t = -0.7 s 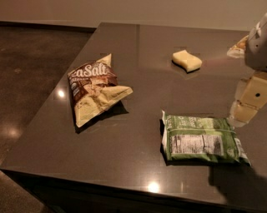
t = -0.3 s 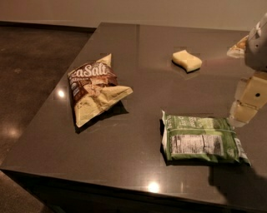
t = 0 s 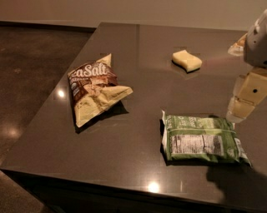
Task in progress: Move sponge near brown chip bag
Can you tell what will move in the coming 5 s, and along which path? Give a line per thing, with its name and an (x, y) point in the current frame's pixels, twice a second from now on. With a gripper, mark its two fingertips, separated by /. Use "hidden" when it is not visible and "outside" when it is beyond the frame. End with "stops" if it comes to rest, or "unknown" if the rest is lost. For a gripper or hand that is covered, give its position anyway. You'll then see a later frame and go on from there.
yellow sponge: (187, 61) (187, 61) (187, 61) (187, 61) (187, 61) (187, 61) (187, 61) (187, 61) (187, 61) (184, 60) (174, 60)
robot gripper: (232, 120)/(229, 52) (216, 103)/(224, 47) (204, 89)/(220, 45) (196, 79)/(217, 44) (194, 74)/(217, 47) (187, 74)/(212, 50) (181, 73)/(207, 53) (178, 73)/(202, 56) (181, 72)/(199, 62) (184, 70)/(194, 64) (177, 70)/(185, 65)

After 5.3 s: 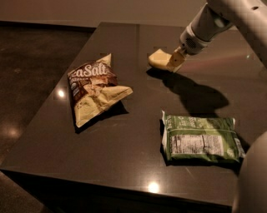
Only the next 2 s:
yellow sponge: (164, 61) (146, 66) (135, 70) (134, 71) (134, 73)
robot gripper: (169, 71)/(177, 67) (154, 76)/(160, 72) (144, 79)/(150, 76) (142, 81)/(150, 75) (141, 83)/(152, 72)

